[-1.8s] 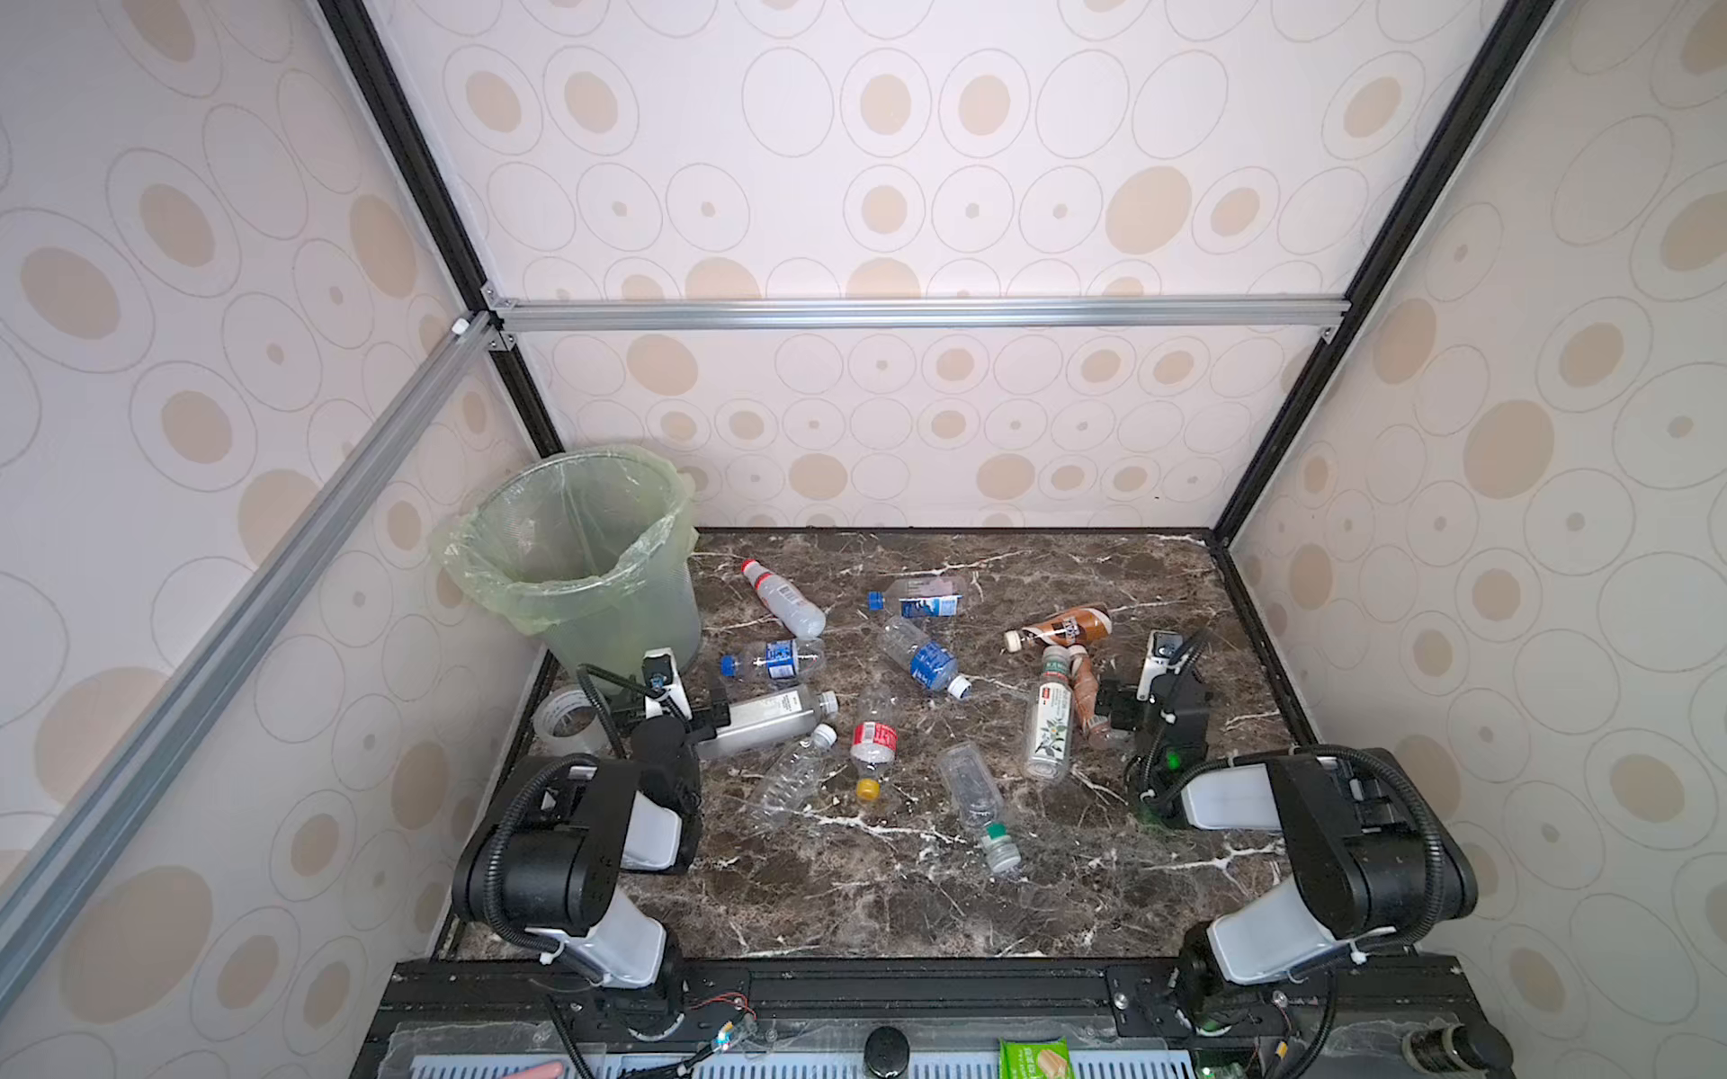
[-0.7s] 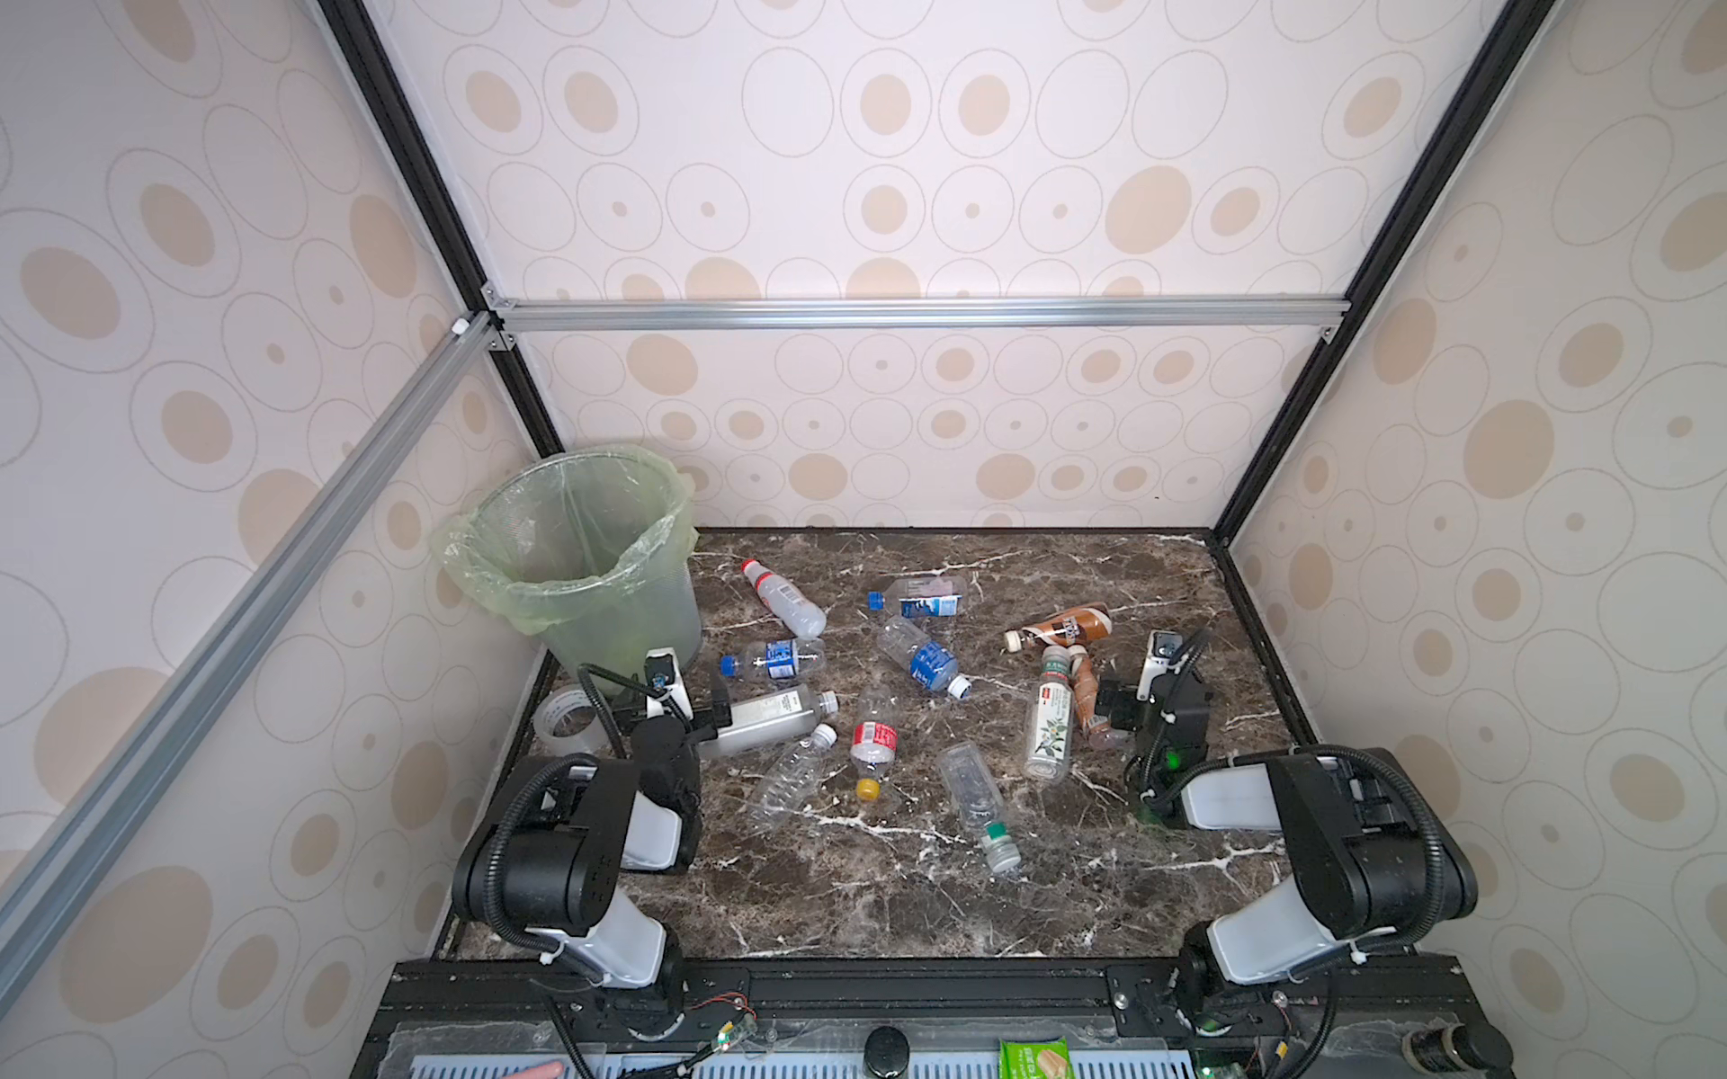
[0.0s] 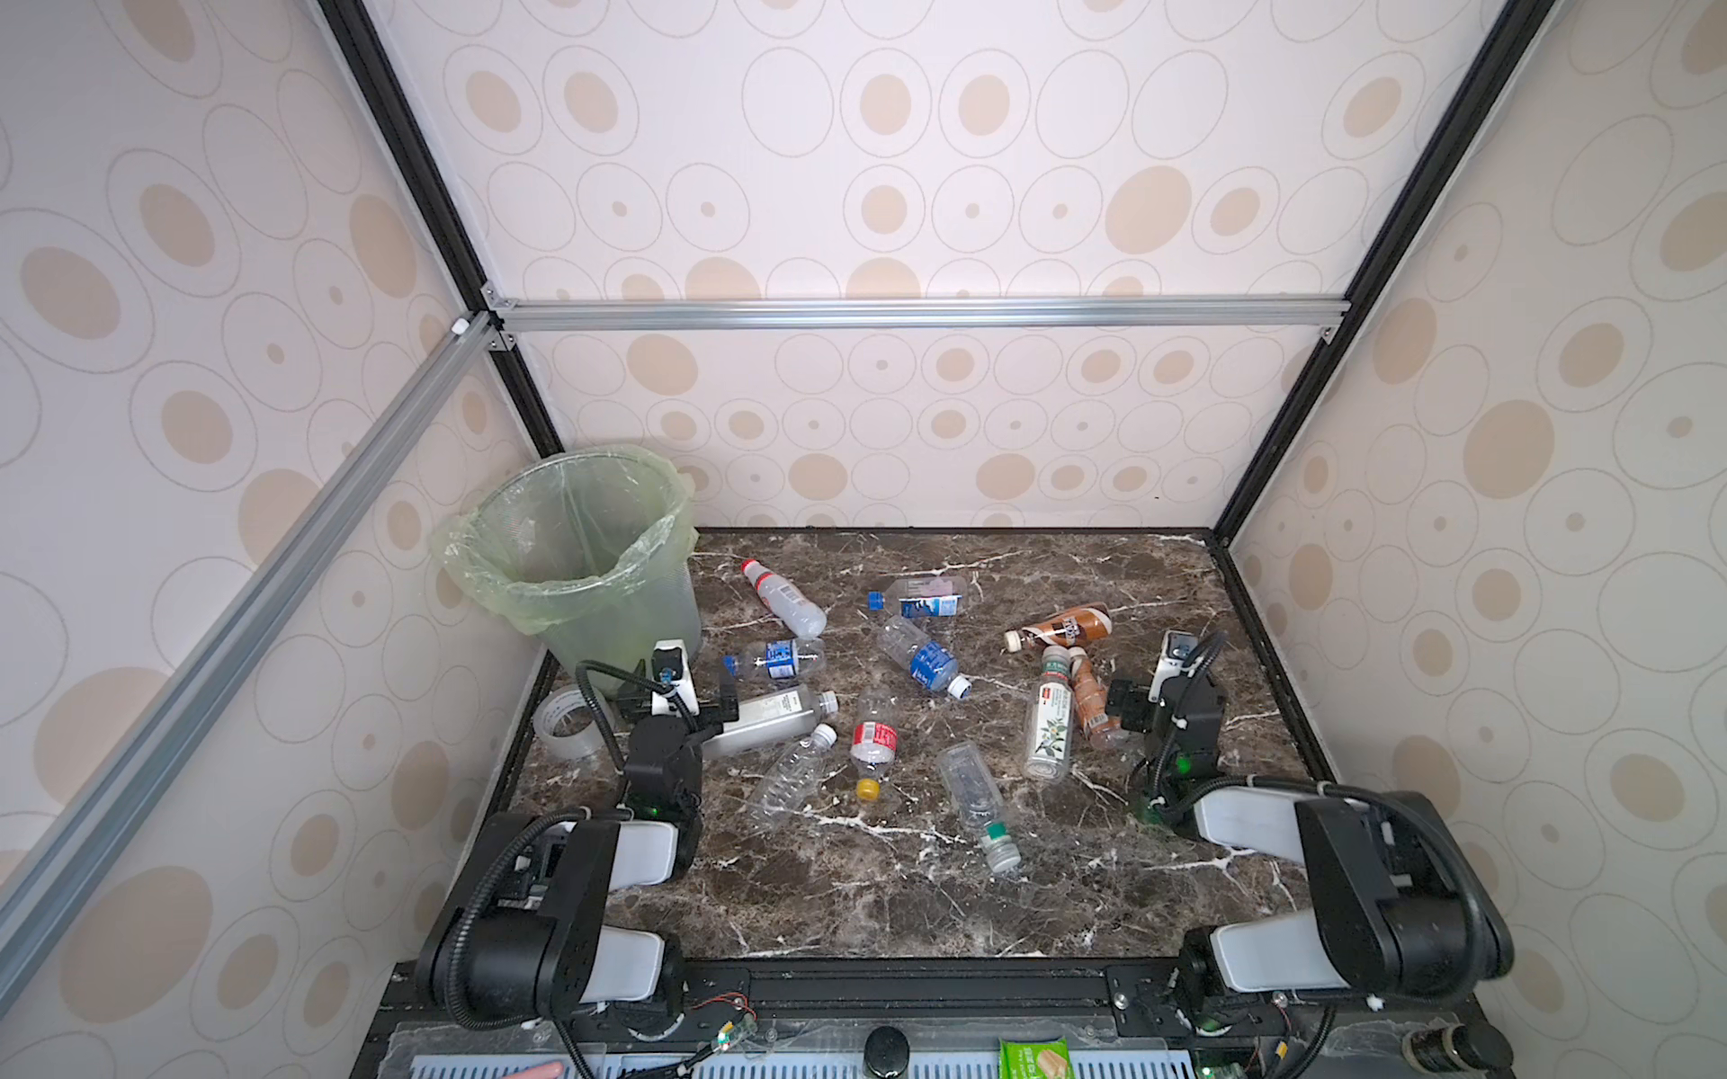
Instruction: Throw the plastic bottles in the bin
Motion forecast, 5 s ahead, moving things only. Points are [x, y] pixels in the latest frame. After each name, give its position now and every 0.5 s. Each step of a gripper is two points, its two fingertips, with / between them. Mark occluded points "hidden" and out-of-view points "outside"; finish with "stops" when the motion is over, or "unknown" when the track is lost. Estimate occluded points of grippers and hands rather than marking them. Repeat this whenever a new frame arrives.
green soda bottle: [1168, 777] [1168, 777] [1168, 777] [1167, 777] [1162, 775] [1163, 755] [1146, 674] [1044, 601] [956, 599] [932, 609] [914, 616]
robot's left gripper: [648, 663]/[721, 659] [708, 640]/[782, 649] [835, 599]/[909, 623] [902, 631]/[972, 668] [900, 634]/[971, 662] [884, 639]/[956, 661] [927, 591]/[1003, 617] [912, 531]/[983, 538] [890, 554]/[941, 545] [900, 547]/[938, 537] [909, 544]/[924, 539]
robot's right gripper: [1130, 664]/[1201, 675] [1182, 624]/[1256, 655] [1165, 721]/[1238, 755] [1144, 770]/[1211, 807] [1142, 772]/[1185, 798] [1145, 764]/[1177, 785] [1160, 683]/[1191, 698] [1003, 621]/[1032, 617] [946, 619]/[971, 611] [913, 637]/[936, 629] [904, 640]/[926, 633]

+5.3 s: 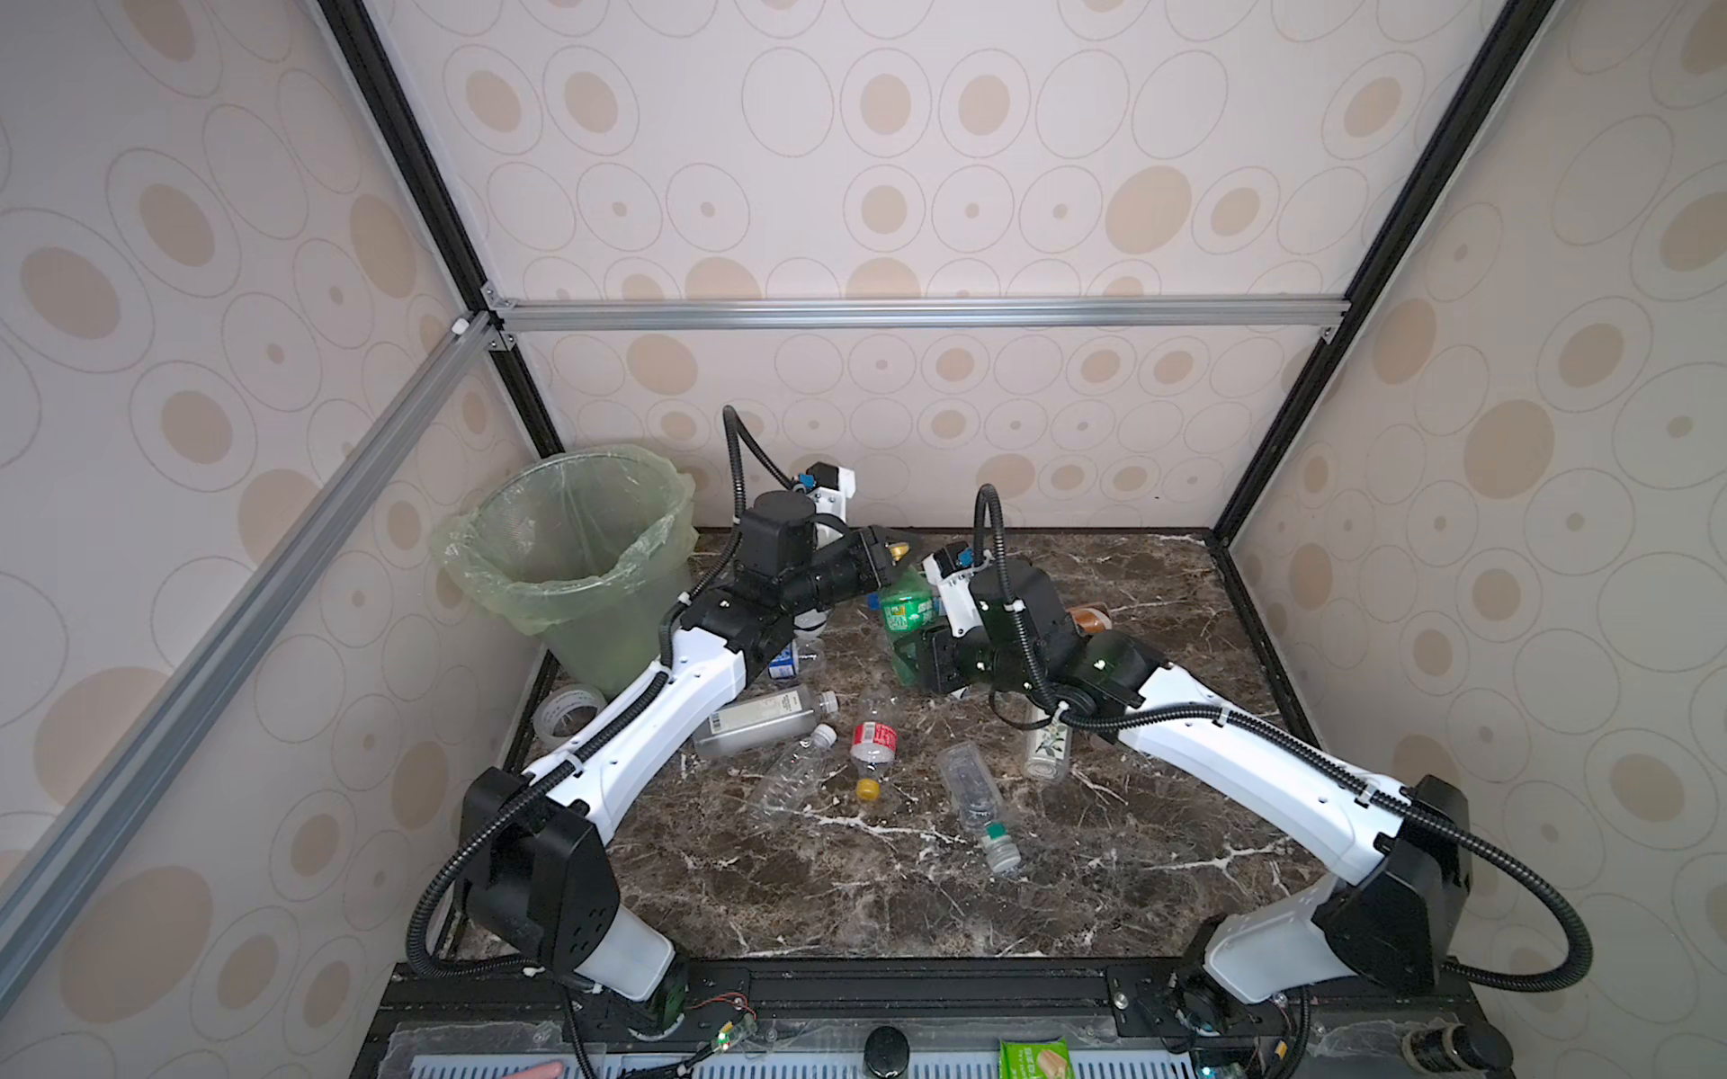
green soda bottle: [909, 618] [849, 557] [748, 434] [617, 378] [547, 399] hidden hidden hidden hidden hidden hidden
robot's left gripper: [900, 547]/[916, 541] [829, 501]/[846, 492] [716, 358]/[740, 349] [576, 286]/[611, 277] [459, 288]/[500, 272] [498, 368]/[586, 328] [516, 366]/[604, 327] [677, 387]/[762, 367] [788, 505]/[856, 494] [789, 576]/[844, 550] [772, 614]/[820, 581]
robot's right gripper: [895, 643]/[928, 632] [876, 620]/[939, 594] [809, 525]/[870, 490] [793, 495]/[852, 452] [794, 509]/[852, 466] [800, 536]/[857, 494] [804, 535]/[862, 495] [929, 530]/[988, 522] [969, 568]/[1028, 565] [968, 580]/[1026, 578] [964, 592]/[1020, 593]

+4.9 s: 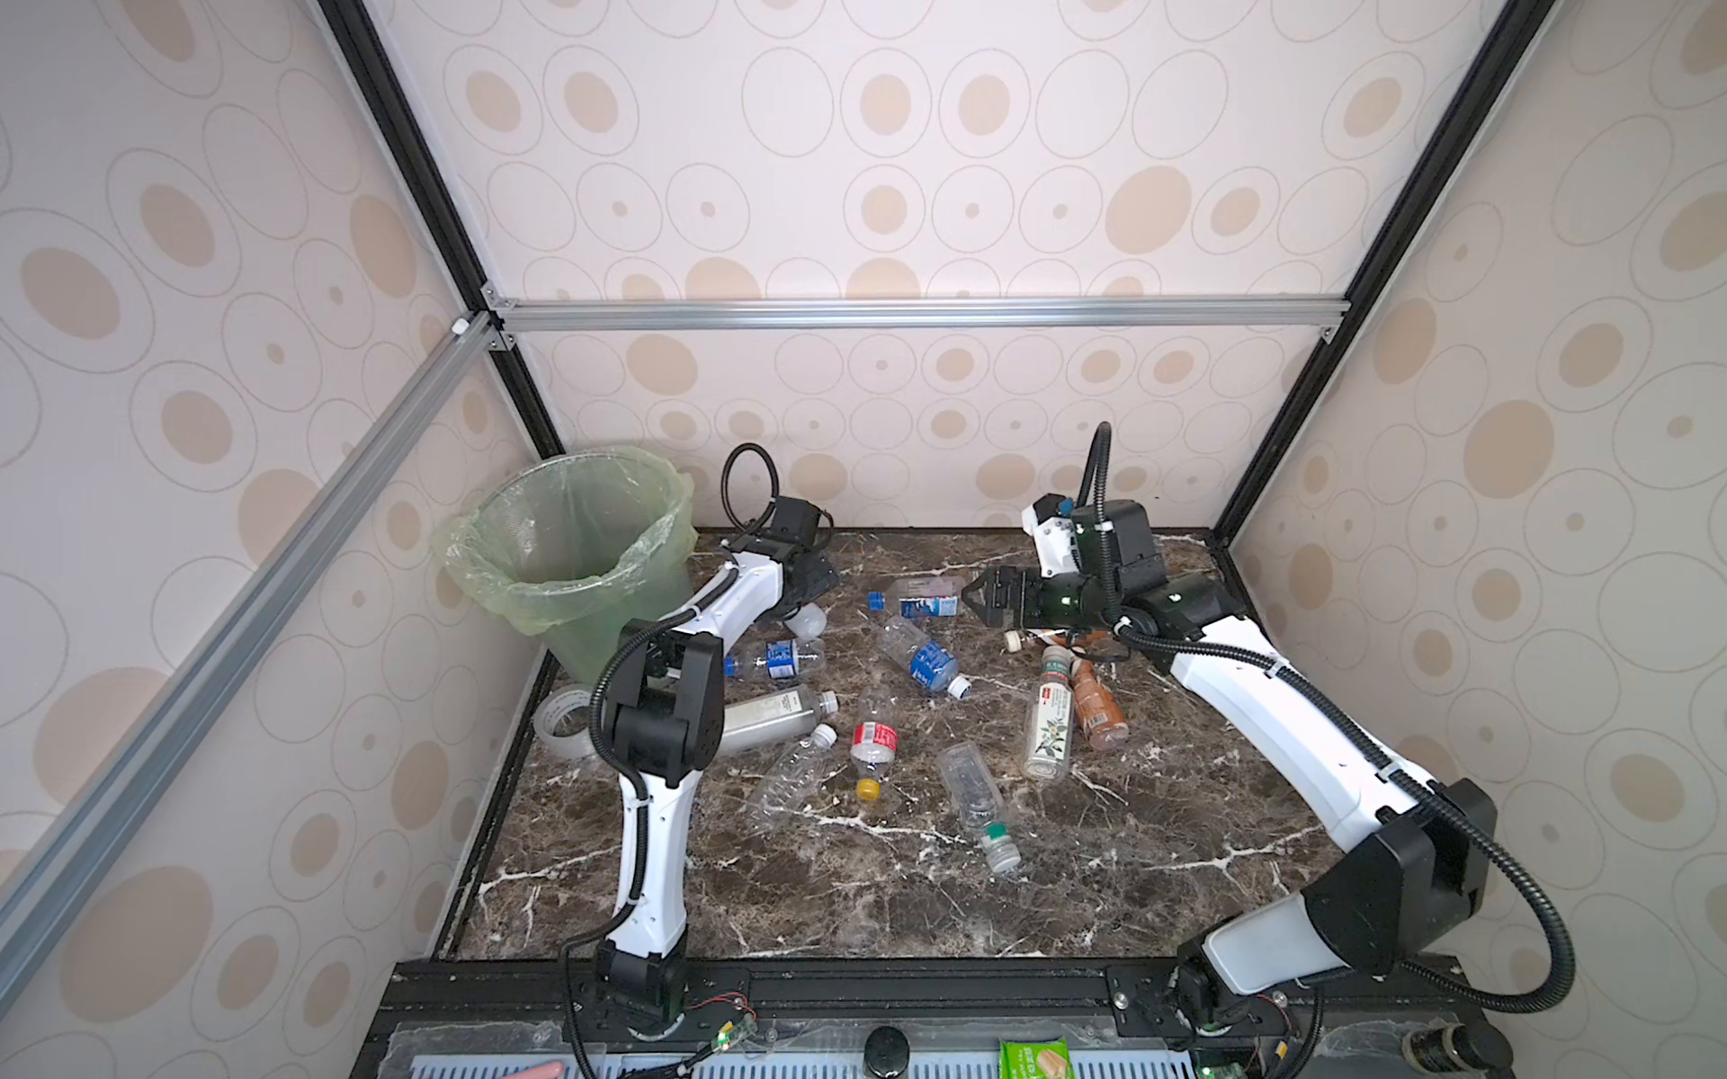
white bottle with red cap: [785, 599] [785, 599] [792, 596] [820, 553] [933, 478] [1007, 506] [1016, 525] [1017, 524] [1025, 494] [1009, 461] [969, 467]
robot's left gripper: [771, 612]/[821, 579] [781, 626]/[822, 598] [792, 618]/[815, 602] [811, 577]/[835, 567] [928, 504]/[958, 512] [979, 555]/[1008, 572] [982, 563]/[1013, 584] [945, 549]/[1014, 573] [906, 530]/[952, 488] [954, 522]/[962, 465] [931, 505]/[928, 454]
robot's right gripper: [965, 592]/[1021, 592] [964, 591]/[1020, 592] [965, 595]/[1021, 596] [988, 581]/[1043, 590] [1042, 478]/[1089, 505] [1030, 455]/[1066, 481] [1036, 458]/[1047, 467] [1039, 467]/[1050, 476] [1083, 418]/[1091, 429] [1064, 398]/[1069, 409] [1015, 418]/[1020, 427]

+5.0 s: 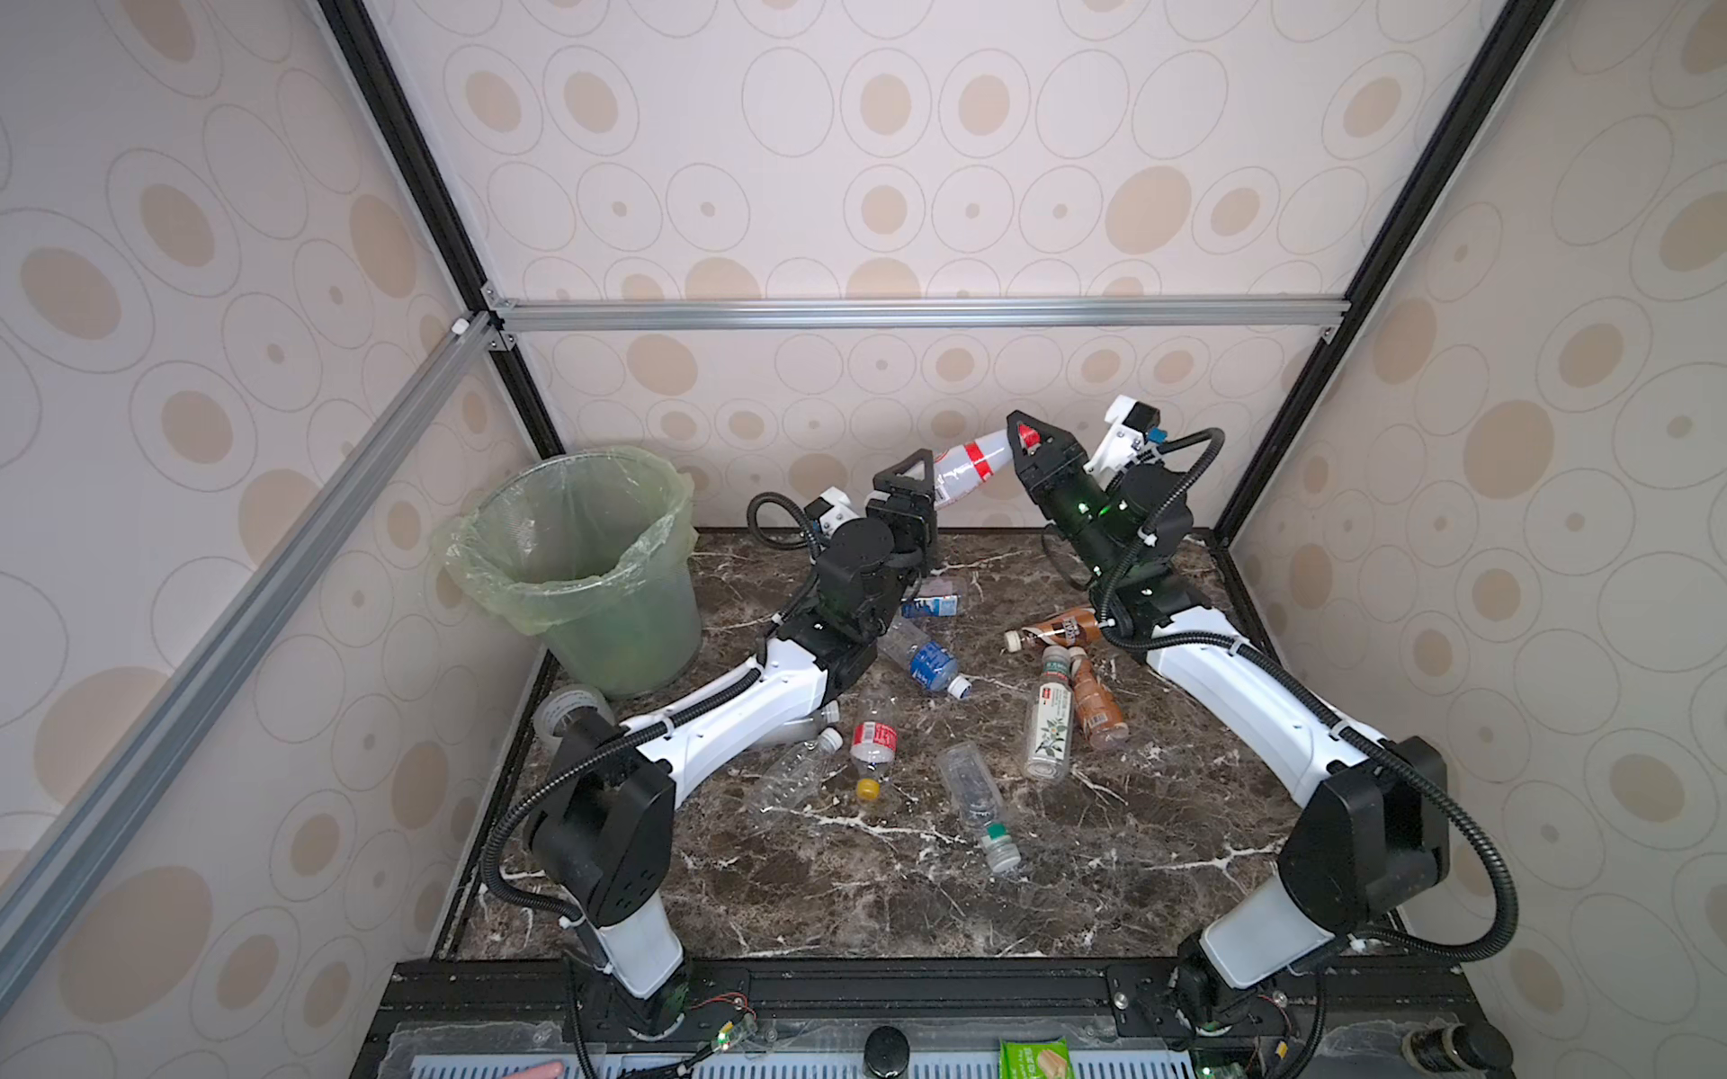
white bottle with red cap: [969, 467] [947, 491] [917, 486] [851, 459] [783, 424] hidden hidden hidden hidden hidden hidden
robot's left gripper: [931, 505]/[928, 454] [904, 510]/[902, 471] [887, 488]/[888, 464] [826, 446]/[840, 421] [682, 377]/[717, 358] [523, 334]/[573, 313] [448, 415]/[532, 376] [449, 365]/[551, 316] [559, 388]/[654, 356] [733, 443]/[821, 438] [894, 557]/[971, 569]
robot's right gripper: [1015, 418]/[1020, 427] [1010, 453]/[1013, 463] [997, 463]/[1005, 479] [980, 451]/[1013, 480] [876, 474]/[931, 478] [821, 521]/[879, 497] [822, 529]/[879, 504] [819, 535]/[875, 512] [829, 539]/[885, 518] [943, 576]/[1001, 570] [1031, 671]/[1097, 677]

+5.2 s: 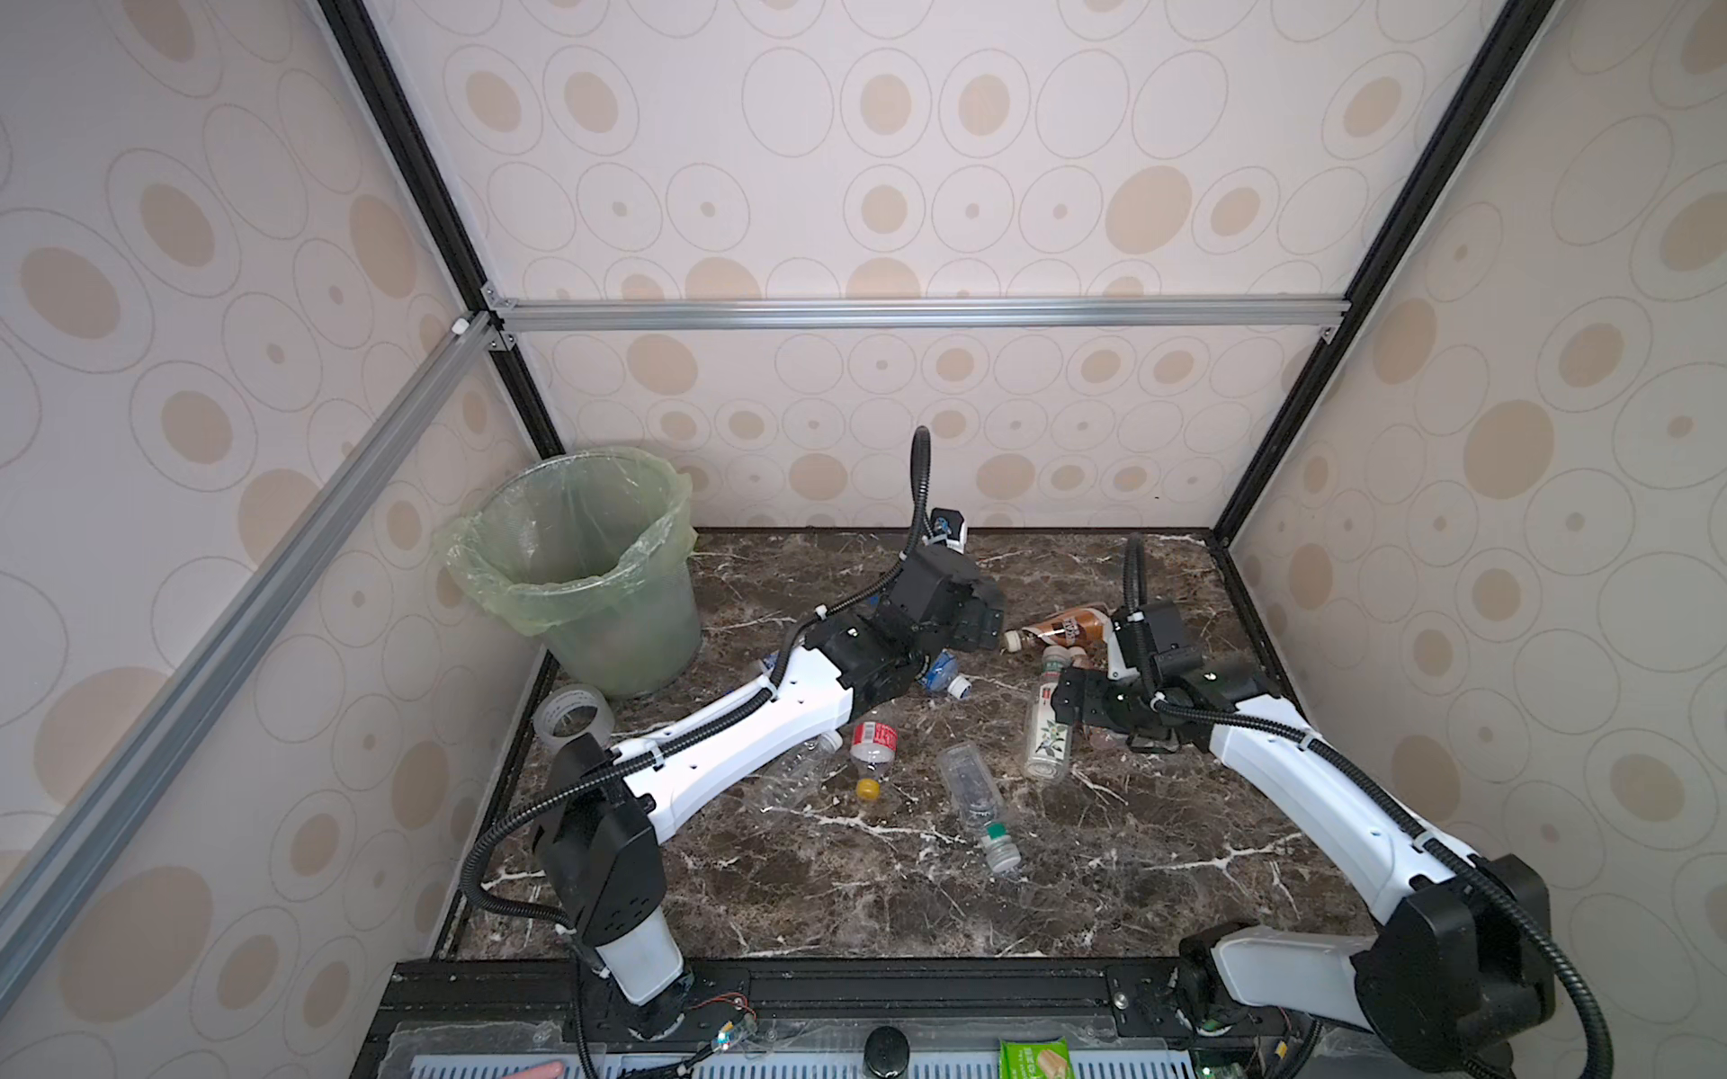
orange-brown drink bottle: [1096, 701] [1096, 701] [1096, 697] [1096, 687] [1074, 655] [1027, 605] [973, 620] [969, 620] [950, 625] [887, 595] [783, 503]
robot's left gripper: [921, 582]/[996, 596] [938, 605]/[1011, 623] [953, 615]/[1025, 630] [953, 619]/[1025, 632] [943, 615]/[1011, 618] [942, 593]/[995, 573] [954, 579]/[988, 558] [961, 578]/[978, 568] [952, 581]/[968, 573] [875, 545]/[894, 537] [761, 423]/[786, 416]
robot's right gripper: [1056, 696]/[1120, 708] [1091, 701]/[1140, 717] [1081, 710]/[1125, 724] [1079, 717]/[1115, 728] [1089, 689]/[1124, 701] [1017, 649]/[1049, 651] [964, 663]/[995, 659] [962, 663]/[993, 659] [953, 664]/[997, 658] [940, 652]/[997, 644] [850, 585]/[907, 563]

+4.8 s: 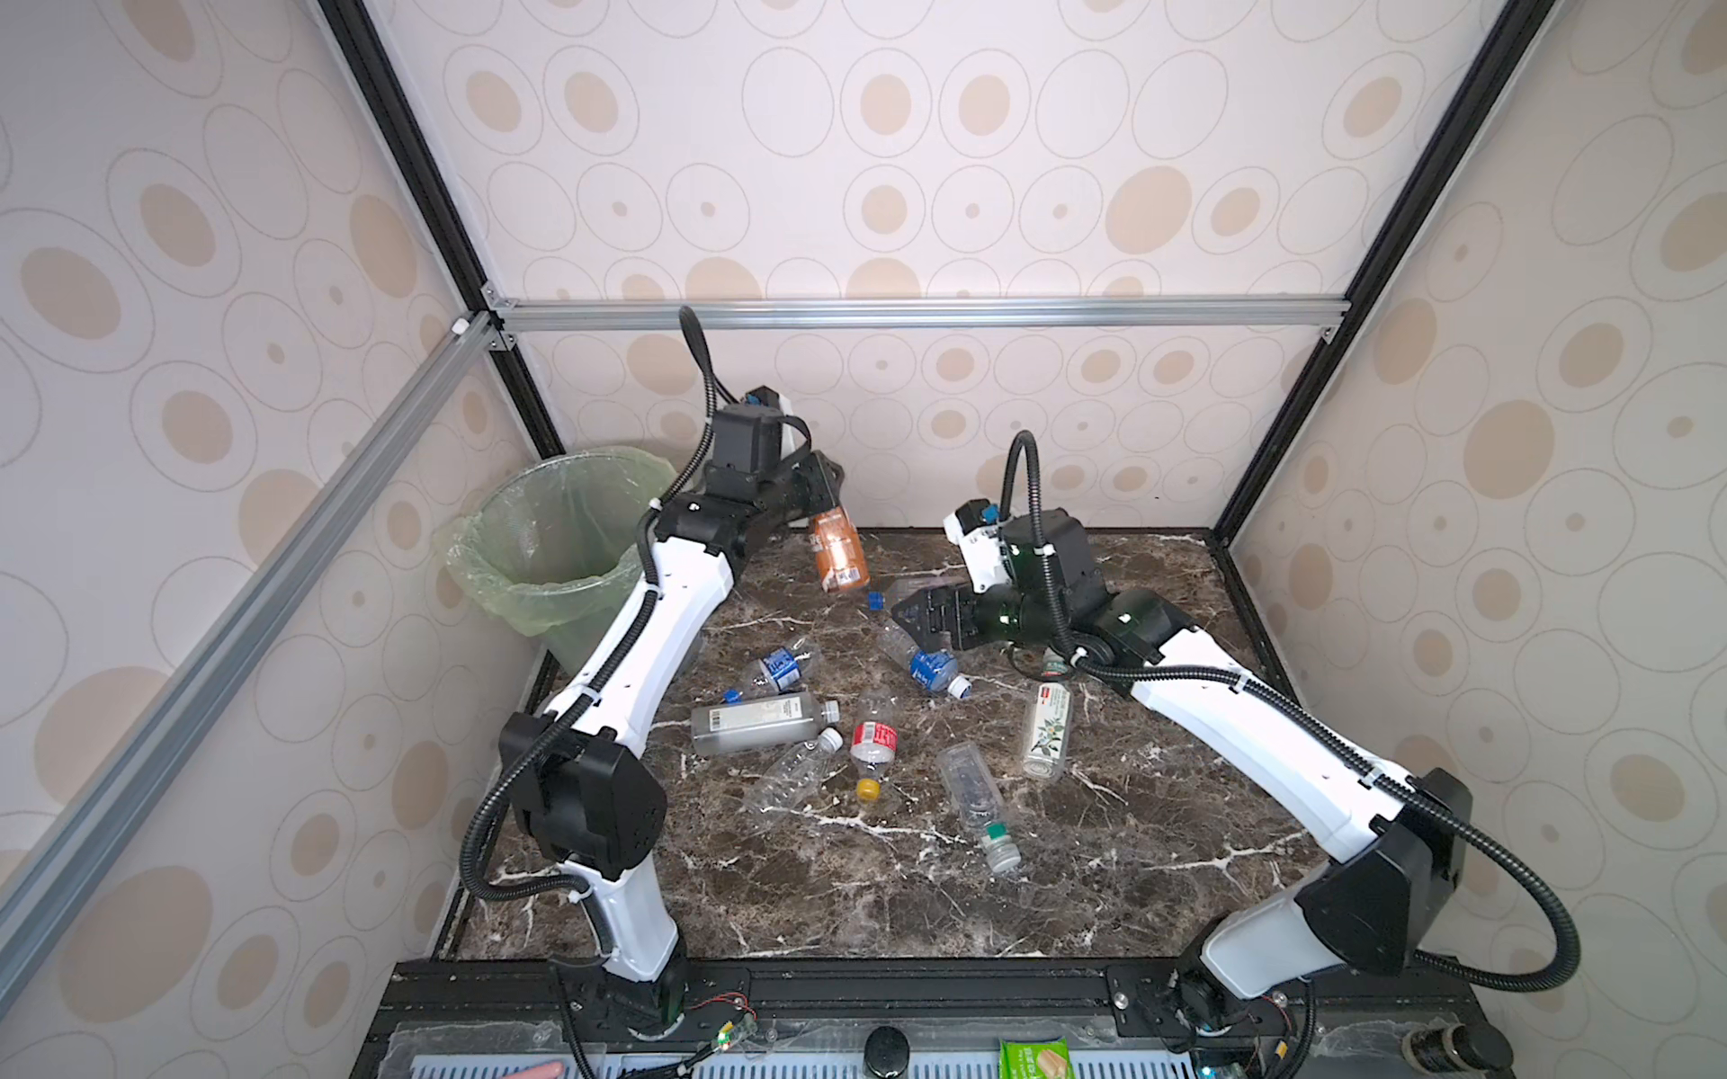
orange-brown drink bottle: [834, 539] [707, 448] hidden hidden hidden hidden hidden hidden hidden hidden hidden
robot's left gripper: [816, 479]/[838, 472] [657, 364]/[688, 358] [520, 256]/[561, 246] [436, 208]/[482, 195] [475, 404]/[561, 380] [495, 338]/[595, 310] [659, 358]/[753, 356] [752, 483]/[831, 500] [742, 650]/[811, 673] [754, 743]/[822, 758] [761, 781]/[828, 789]
robot's right gripper: [893, 611]/[950, 596] [811, 552]/[869, 525] [792, 527]/[849, 496] [793, 550]/[850, 519] [793, 570]/[848, 541] [797, 583]/[852, 555] [865, 580]/[921, 559] [940, 610]/[997, 595] [949, 656]/[1004, 641] [957, 678]/[1012, 666] [958, 681]/[1012, 673]

